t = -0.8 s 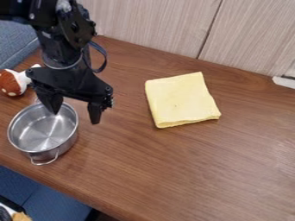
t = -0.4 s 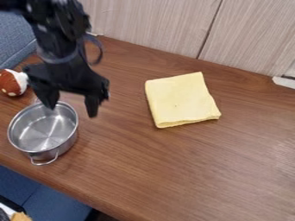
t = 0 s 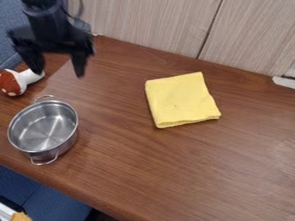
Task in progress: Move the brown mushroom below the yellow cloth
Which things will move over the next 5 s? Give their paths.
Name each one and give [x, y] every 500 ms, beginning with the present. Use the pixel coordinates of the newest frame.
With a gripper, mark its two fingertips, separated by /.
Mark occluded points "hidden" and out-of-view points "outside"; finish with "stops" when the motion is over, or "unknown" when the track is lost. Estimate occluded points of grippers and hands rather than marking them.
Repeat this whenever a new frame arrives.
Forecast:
brown and white plush mushroom: [20, 80] [20, 80] [20, 80] [20, 81] [22, 81] [31, 69] [46, 49] [71, 66] [99, 107] [127, 149] [136, 161]
black robot gripper: [38, 74]/[80, 77] [22, 75]/[57, 78] [6, 75]/[35, 79] [0, 84]/[25, 86] [2, 93]/[25, 93] [9, 83]/[32, 82] [23, 66]/[47, 64] [46, 82]/[71, 83] [72, 120]/[96, 125] [97, 158]/[122, 167] [104, 170]/[133, 181]

